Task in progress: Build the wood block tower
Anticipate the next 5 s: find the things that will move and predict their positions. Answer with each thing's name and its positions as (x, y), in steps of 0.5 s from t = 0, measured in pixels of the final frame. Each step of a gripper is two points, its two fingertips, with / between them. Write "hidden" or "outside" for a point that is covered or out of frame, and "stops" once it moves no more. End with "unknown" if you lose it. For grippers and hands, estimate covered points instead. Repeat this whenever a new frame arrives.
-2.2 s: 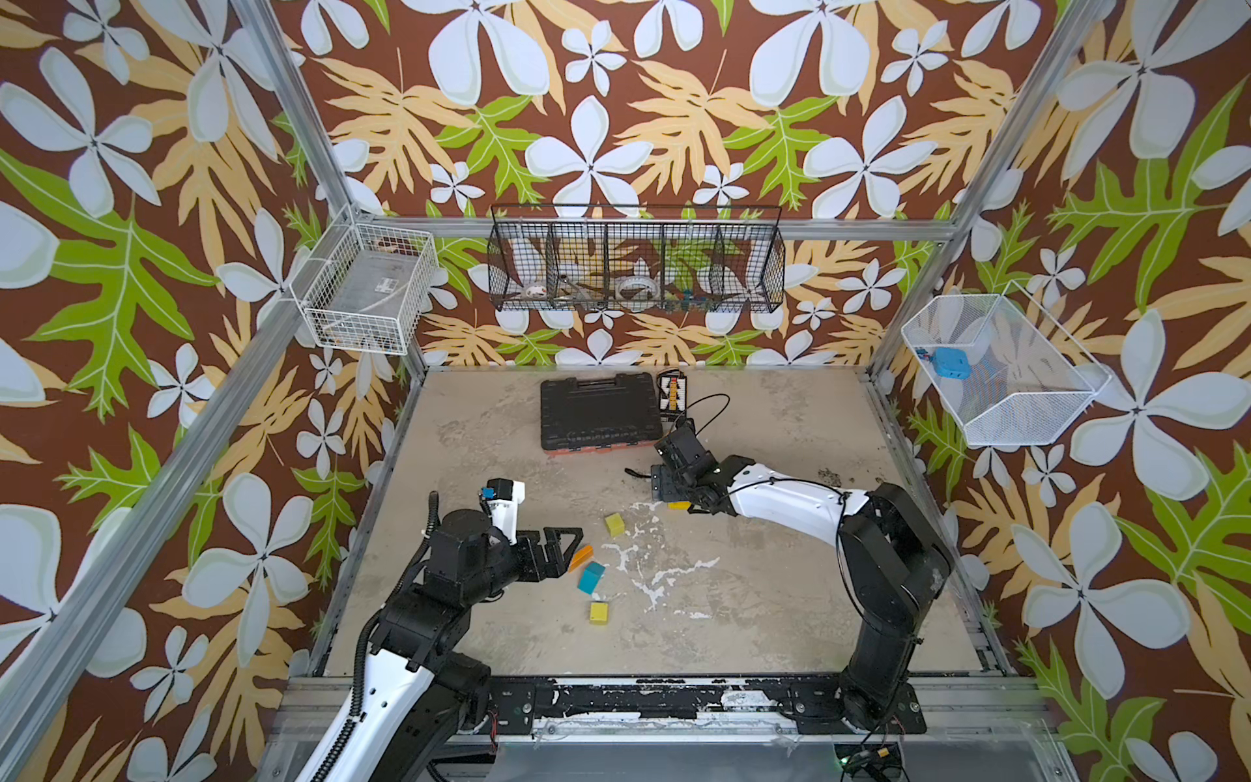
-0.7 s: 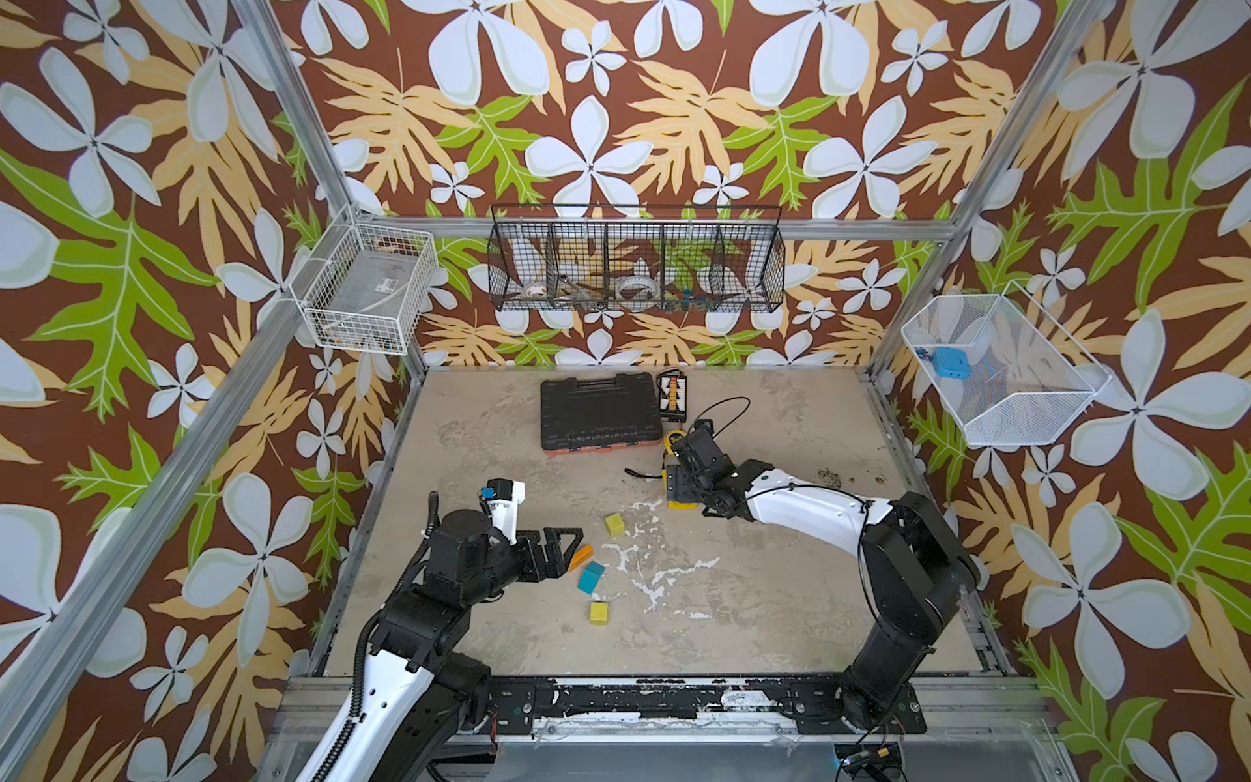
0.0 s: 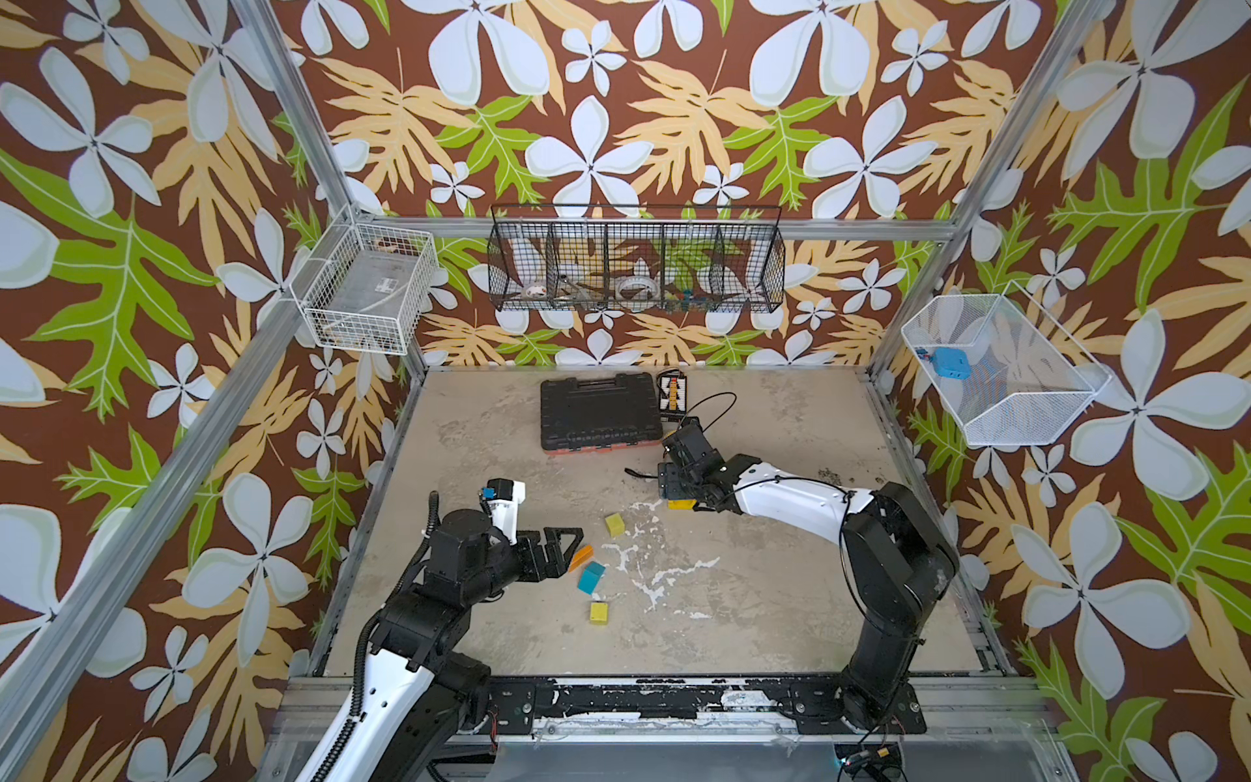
robot's right gripper: (663, 478)/(699, 476) (663, 479)/(699, 477) (663, 478)/(697, 476) (666, 477)/(699, 475) (699, 476)/(735, 478) (709, 499)/(737, 501) (705, 496)/(729, 498) (710, 495)/(723, 496) (712, 489)/(724, 490) (699, 481)/(711, 482) (688, 482)/(700, 482)

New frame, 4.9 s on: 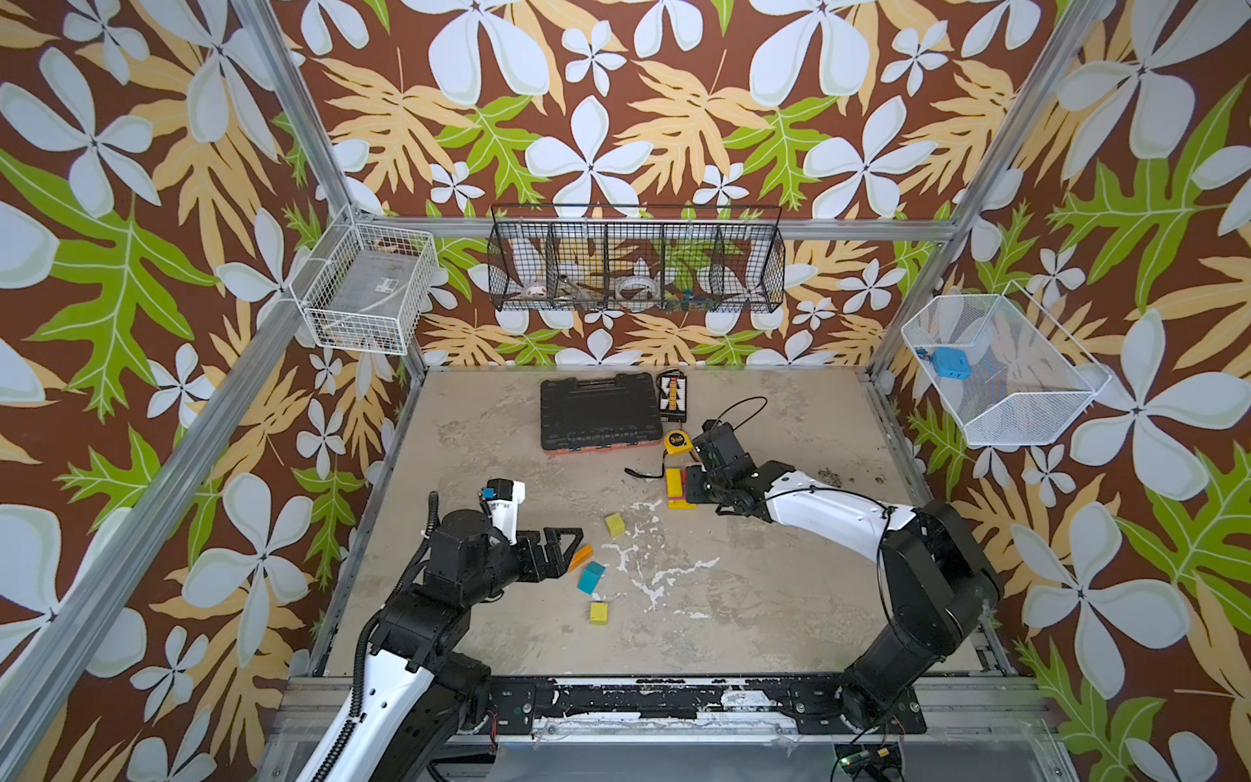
robot's right gripper: (689, 481)/(701, 482) (686, 484)/(698, 484) (682, 484)/(701, 484) (682, 479)/(702, 480) (700, 492)/(717, 492) (700, 502)/(716, 503) (694, 498)/(708, 499) (688, 496)/(709, 496) (667, 482)/(706, 482) (663, 482)/(701, 482) (662, 485)/(694, 484)

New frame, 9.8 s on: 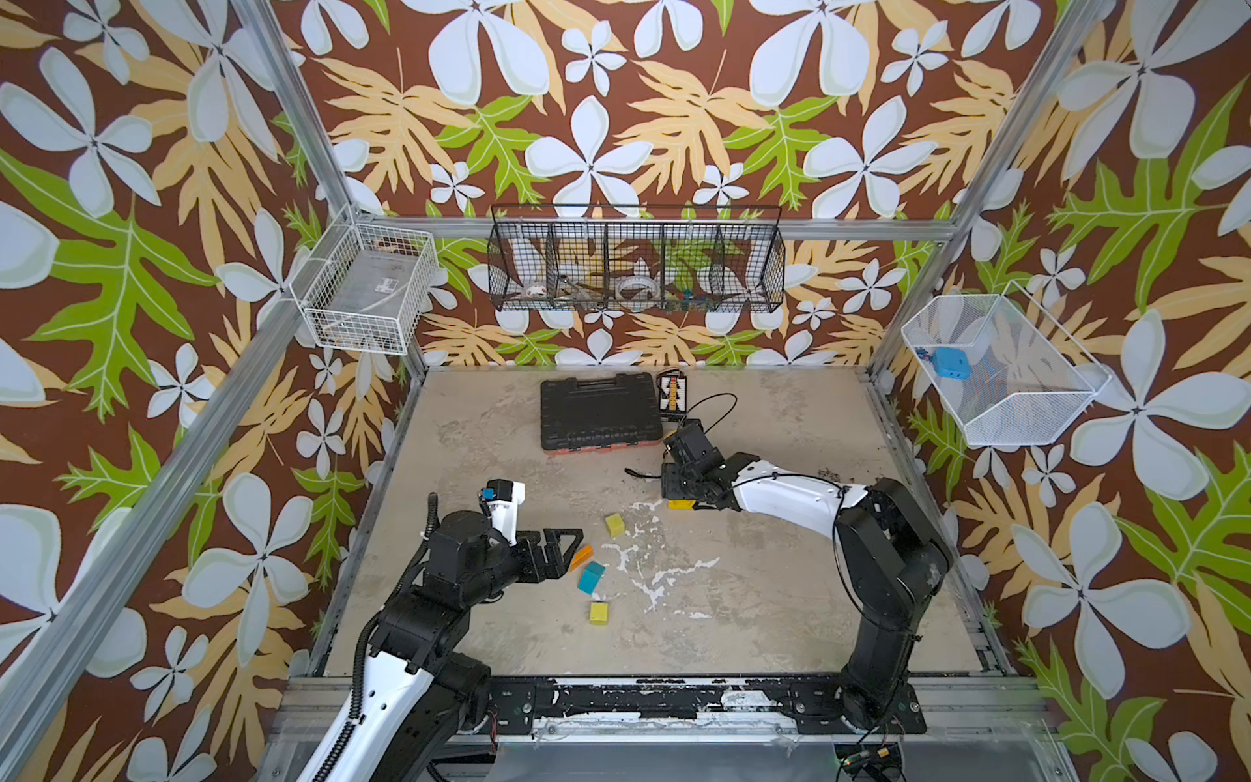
robot's right gripper: (665, 480)/(695, 480) (662, 466)/(701, 465) (604, 503)/(640, 492) (590, 522)/(622, 510) (594, 528)/(624, 516) (597, 526)/(620, 517) (604, 526)/(620, 519) (608, 517)/(621, 512) (665, 483)/(679, 481) (678, 471)/(691, 470) (680, 471)/(693, 469)

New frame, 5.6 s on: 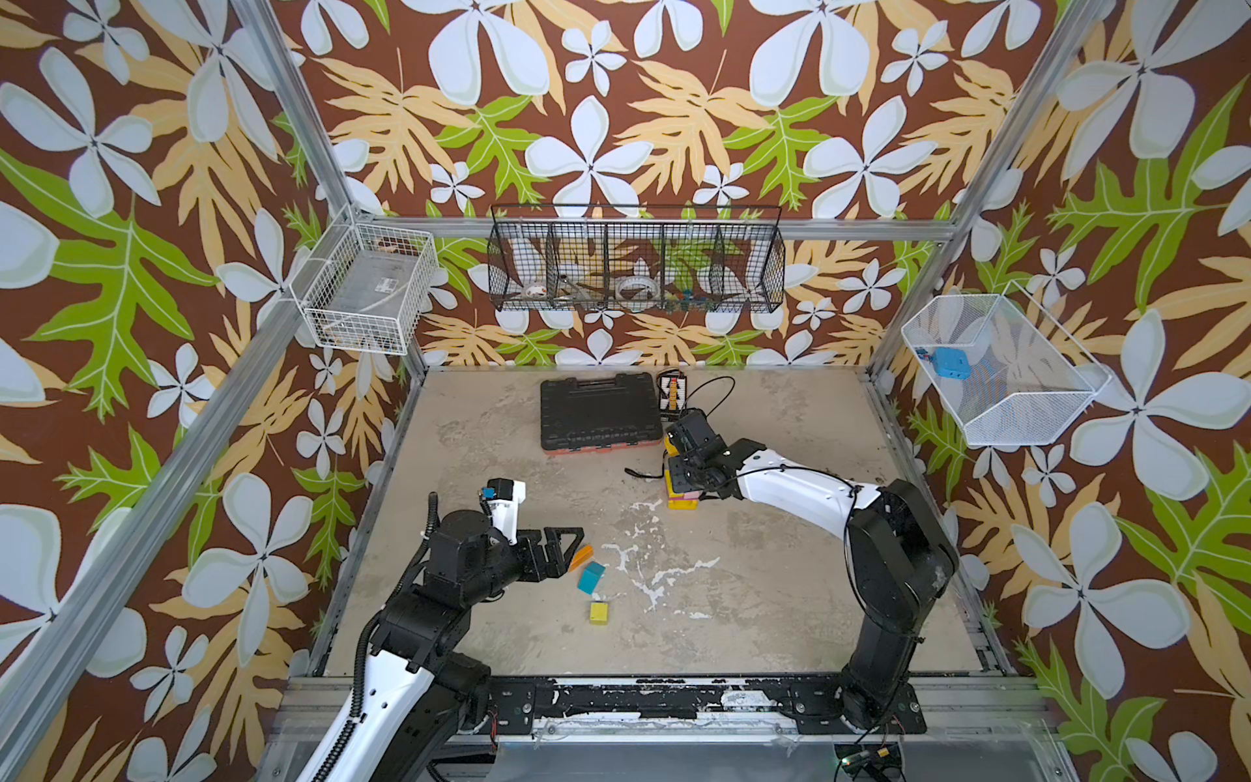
robot's left gripper: (543, 534)/(583, 533) (543, 534)/(583, 533) (543, 534)/(583, 533) (543, 534)/(583, 533) (537, 524)/(579, 521) (502, 529)/(538, 508) (517, 535)/(555, 516) (566, 581)/(604, 577) (581, 598)/(613, 599) (584, 606)/(615, 608) (585, 607)/(610, 610)
robot's right gripper: (680, 472)/(693, 470) (679, 472)/(694, 470) (678, 473)/(696, 471) (678, 471)/(703, 468) (714, 478)/(757, 479) (789, 489)/(836, 503) stops

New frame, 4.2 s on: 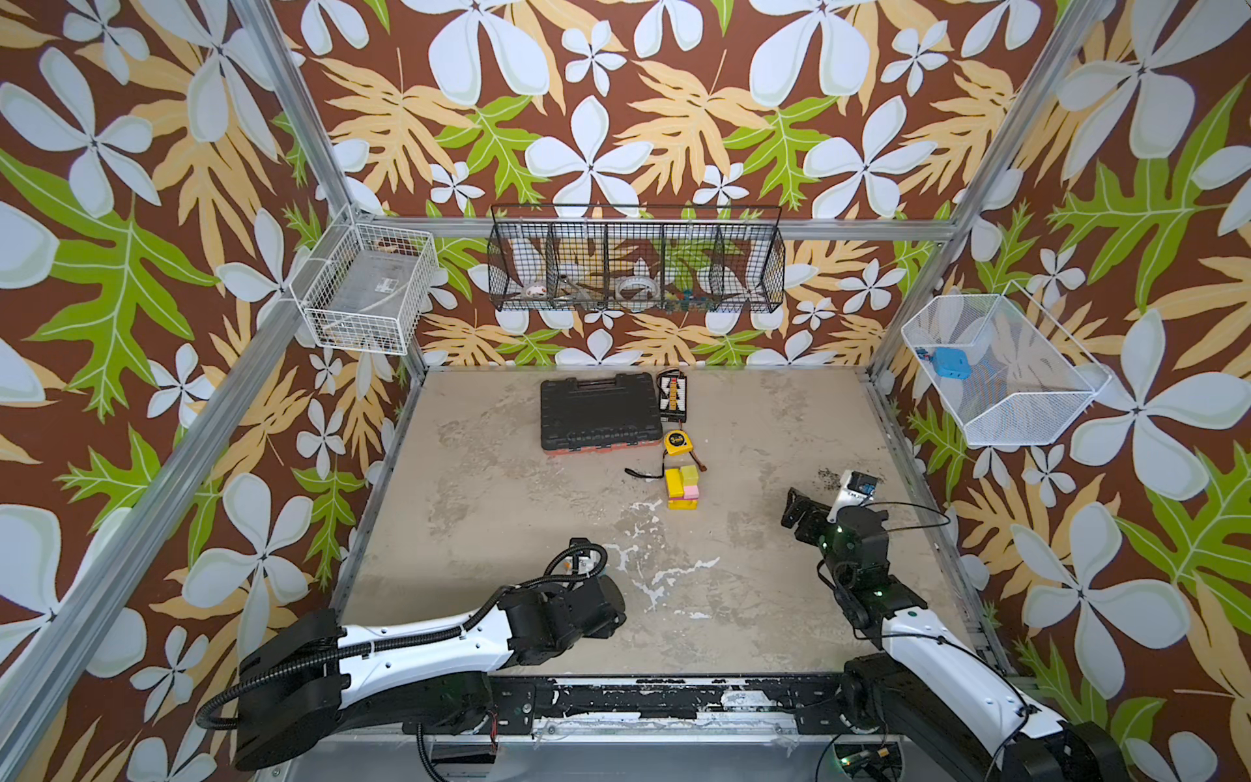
robot's left gripper: (582, 600)/(613, 602) (584, 608)/(612, 611) (585, 608)/(610, 611) (589, 608)/(610, 611) (586, 610)/(606, 613) (601, 589)/(617, 591) (608, 456)/(626, 457) (610, 417)/(628, 424) (617, 429)/(630, 441) (649, 462)/(658, 475) (663, 464)/(670, 477)

